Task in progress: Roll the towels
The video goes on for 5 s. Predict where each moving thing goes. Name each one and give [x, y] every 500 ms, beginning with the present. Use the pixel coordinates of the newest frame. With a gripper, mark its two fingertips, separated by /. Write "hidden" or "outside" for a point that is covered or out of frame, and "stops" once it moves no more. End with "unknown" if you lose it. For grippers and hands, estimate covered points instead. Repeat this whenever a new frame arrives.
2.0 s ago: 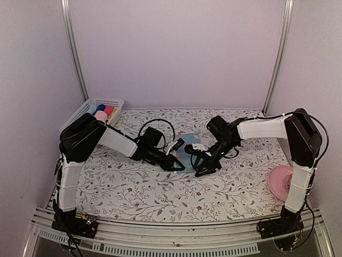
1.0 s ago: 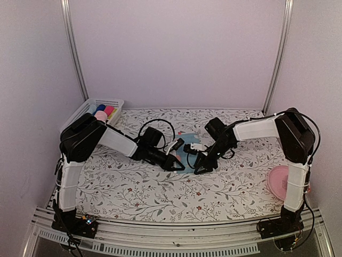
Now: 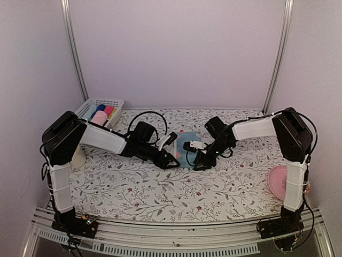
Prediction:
blue dotted towel: [188, 150] [186, 148] [186, 145] [186, 149] [186, 157] [186, 160] stops
robot's left gripper: [173, 160]/[179, 165] [170, 162]/[175, 168] [169, 164]/[173, 171] [171, 166]/[176, 182] [181, 169]/[183, 185] [183, 176]/[184, 185] [183, 182]/[183, 183] [183, 178]/[183, 178] [182, 177]/[183, 177] stops
robot's right gripper: [196, 169]/[196, 163] [194, 167]/[195, 161] [193, 161]/[193, 159] [193, 166]/[193, 165] [197, 177]/[197, 177] [199, 180]/[199, 179] [201, 181]/[200, 178] [206, 178]/[203, 169] [205, 176]/[203, 165] [202, 177]/[200, 170] [199, 175]/[199, 174]

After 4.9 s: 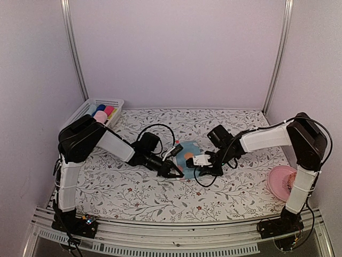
robot's left gripper: [182, 175]/[182, 176] [169, 159]/[172, 167] [183, 176]/[184, 191] [185, 178]/[186, 191] [186, 182]/[186, 185] [186, 180]/[186, 181] [184, 174]/[184, 175] [186, 174]/[186, 175] [185, 175]/[186, 175] [182, 172]/[184, 177] [178, 169]/[181, 182]
robot's right gripper: [200, 175]/[200, 174] [198, 179]/[198, 179] [202, 181]/[202, 181] [203, 182]/[202, 182] [203, 183]/[203, 182] [208, 177]/[205, 168] [208, 179]/[204, 168] [203, 179]/[199, 167] [202, 176]/[201, 169] [200, 174]/[200, 173] [201, 176]/[201, 175]

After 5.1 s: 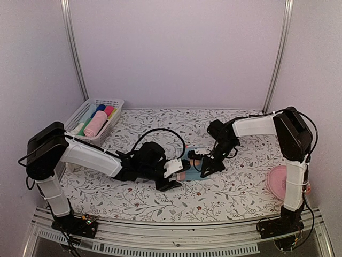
robot's left gripper: [178, 172]/[181, 186] [187, 175]/[188, 186] [187, 175]/[187, 184] [187, 174]/[188, 182] [188, 175]/[188, 176] [189, 174]/[189, 174] [188, 172]/[189, 172] [187, 172]/[187, 172] [187, 172]/[187, 172] [187, 172]/[187, 172] [177, 164]/[181, 173]
robot's right gripper: [202, 176]/[202, 175] [203, 176]/[203, 176] [203, 176]/[203, 176] [203, 176]/[203, 176] [204, 177]/[203, 174] [214, 164]/[212, 154] [216, 171]/[212, 156] [205, 179]/[202, 168] [204, 175]/[202, 163] [202, 173]/[201, 170] [200, 172]/[200, 171]

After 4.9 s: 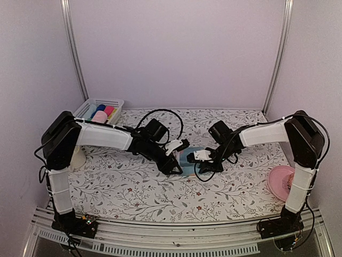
blue dotted towel: [193, 162] [193, 165] [194, 168] [194, 170] [195, 170] [196, 169] [197, 167] [196, 164] [196, 164] [194, 164] [192, 164]
robot's left gripper: [178, 165]/[182, 173] [181, 175]/[183, 189] [189, 175]/[190, 189] [189, 178]/[189, 190] [190, 179]/[190, 182] [190, 179]/[191, 182] [191, 173]/[192, 175] [189, 172]/[189, 174] [188, 172]/[189, 174] [186, 170]/[188, 175] [177, 159]/[181, 170]
robot's right gripper: [200, 172]/[200, 171] [201, 174]/[201, 173] [204, 180]/[203, 179] [204, 181]/[204, 180] [205, 181]/[204, 179] [214, 166]/[212, 159] [224, 168]/[221, 154] [210, 178]/[206, 164] [204, 175]/[203, 166] [202, 172]/[202, 168] [201, 171]/[201, 169]

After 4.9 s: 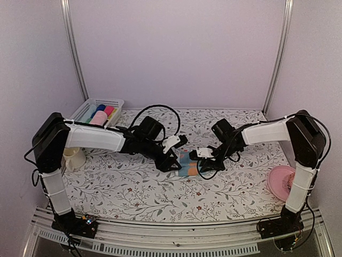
blue dotted towel: [191, 164] [193, 165] [194, 170] [195, 170] [196, 169] [197, 169] [197, 168] [198, 166] [198, 166] [197, 167] [196, 171]
robot's left gripper: [177, 160]/[181, 169] [184, 167]/[186, 181] [188, 173]/[189, 187] [188, 174]/[189, 187] [189, 174]/[190, 180] [190, 173]/[191, 178] [191, 171]/[192, 176] [191, 170]/[193, 175] [191, 170]/[192, 175] [184, 168]/[187, 176] [180, 164]/[183, 179]
robot's right gripper: [201, 171]/[200, 169] [202, 172]/[201, 170] [204, 176]/[204, 175] [205, 176]/[204, 175] [206, 177]/[205, 174] [217, 164]/[214, 155] [225, 168]/[220, 153] [211, 184]/[205, 169] [206, 176]/[204, 166] [203, 172]/[202, 168] [201, 175]/[200, 173]

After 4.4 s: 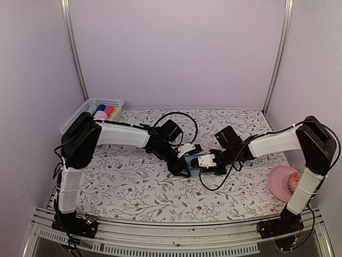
blue dotted towel: [197, 166] [196, 170] [194, 175] [193, 176] [193, 173] [193, 170] [192, 169] [191, 169] [189, 170] stops
robot's left gripper: [186, 168]/[189, 176] [178, 161]/[182, 176] [188, 170]/[189, 186] [189, 177]/[189, 186] [188, 181]/[188, 183] [189, 173]/[189, 174] [186, 171]/[187, 172] [185, 170]/[186, 171] [184, 169]/[186, 171] [177, 162]/[183, 166] [176, 161]/[186, 165]
robot's right gripper: [203, 172]/[202, 167] [201, 174]/[200, 171] [201, 179]/[200, 177] [202, 181]/[201, 180] [207, 177]/[204, 171] [218, 168]/[215, 159] [205, 171]/[202, 160] [198, 177]/[196, 165] [196, 173]/[195, 165] [194, 170]/[193, 165] [194, 169]/[193, 165]

